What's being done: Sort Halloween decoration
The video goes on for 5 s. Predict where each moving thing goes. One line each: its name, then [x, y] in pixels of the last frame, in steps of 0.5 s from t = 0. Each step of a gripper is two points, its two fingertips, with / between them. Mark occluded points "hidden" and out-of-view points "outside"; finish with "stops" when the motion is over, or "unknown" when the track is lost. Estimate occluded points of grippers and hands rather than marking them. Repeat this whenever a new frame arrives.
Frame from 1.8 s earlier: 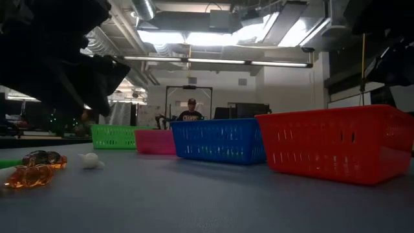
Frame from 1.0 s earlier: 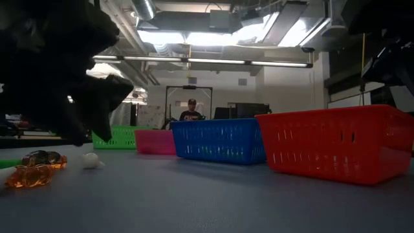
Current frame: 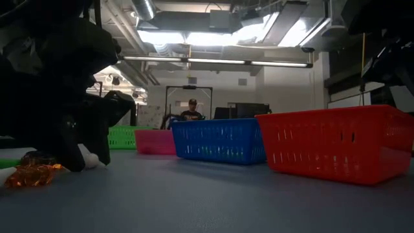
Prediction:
small white toy: [91, 161] [91, 161] [89, 162] [84, 160] [79, 159] stops
robot's left gripper: [102, 169]/[77, 173] [103, 170]/[78, 174] [99, 171]/[85, 173] [102, 162]/[90, 164] [112, 138]/[101, 138] [84, 144]/[75, 139] [103, 143]/[95, 138] [95, 148]/[69, 145] [96, 152]/[68, 154] [90, 161]/[61, 164] [88, 161]/[66, 163]

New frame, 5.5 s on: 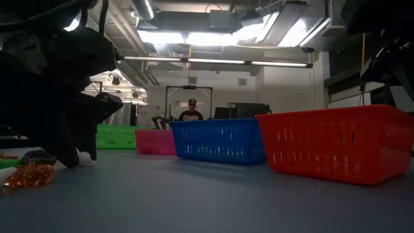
small white toy: [82, 159] [83, 158] [82, 158] [80, 157] [74, 155] [74, 154] [71, 157] stops
robot's left gripper: [92, 161]/[75, 162] [90, 161]/[80, 162] [91, 160]/[81, 161] [93, 159]/[83, 159] [90, 160]/[84, 160] [92, 156]/[86, 156] [115, 113]/[111, 111] [100, 136]/[93, 130] [92, 144]/[82, 138] [83, 149]/[71, 143] [79, 167]/[64, 164]

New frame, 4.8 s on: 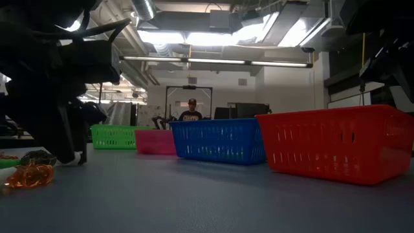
small white toy: [69, 159] [69, 159] [72, 157] [73, 157] [86, 140] [130, 92] hidden hidden hidden hidden hidden
robot's left gripper: [81, 164]/[68, 160] [76, 168]/[60, 167] [75, 169]/[66, 169] [75, 169]/[70, 169] [95, 146]/[92, 145] [151, 92]/[150, 90] [139, 98]/[140, 99] [129, 106]/[130, 107] stops
robot's right gripper: outside outside outside outside outside outside [411, 79]/[383, 102] [336, 96]/[324, 108] [281, 106]/[283, 107] [265, 102]/[271, 103] [263, 132]/[270, 132]

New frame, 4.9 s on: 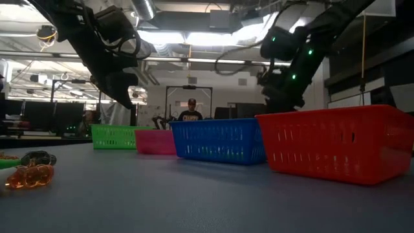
robot's left gripper: [127, 105]/[131, 108] [127, 105]/[131, 107] [127, 105]/[131, 107] [127, 105]/[131, 107] [127, 105]/[131, 107] [128, 106]/[131, 108] [129, 105]/[133, 107] [146, 79]/[148, 77] [133, 50]/[129, 39] [91, 62]/[78, 45] [75, 108]/[54, 95]
robot's right gripper: [265, 127]/[272, 126] [261, 146]/[267, 145] [263, 153]/[267, 151] [264, 153]/[266, 153] [242, 133]/[243, 133] [202, 93]/[203, 94] [175, 93]/[176, 95] [173, 99]/[177, 102] stops

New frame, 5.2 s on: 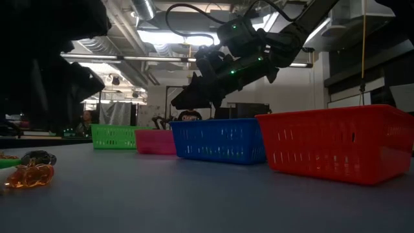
black translucent pumpkin: [39, 160] [39, 160] [40, 160] [44, 152] [50, 141] [87, 127] [162, 102] [216, 66] [237, 29] [237, 19] [236, 17]
robot's left gripper: [64, 124]/[41, 113] [51, 159]/[25, 154] [49, 168]/[23, 165] [50, 167]/[36, 166] [51, 161]/[37, 159] [93, 128]/[83, 123] [174, 110]/[172, 108] [223, 73]/[224, 69] [248, 28]/[249, 20] [257, 2]/outside outside
robot's right gripper: [173, 98]/[177, 102] [173, 98]/[177, 102] [173, 98]/[177, 102] [173, 98]/[177, 102] [173, 98]/[177, 102] [180, 73]/[183, 79] [232, 54]/[229, 59] [268, 24]/[257, 33] [266, 2]/[250, 1] outside outside

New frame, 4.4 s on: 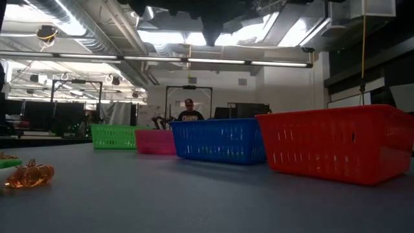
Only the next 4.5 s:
robot's left gripper: [256, 5]/outside outside outside outside outside outside [258, 3]/outside [249, 33]/[252, 15] stops
robot's right gripper: outside outside outside outside outside outside outside [310, 40]/[300, 43] outside outside

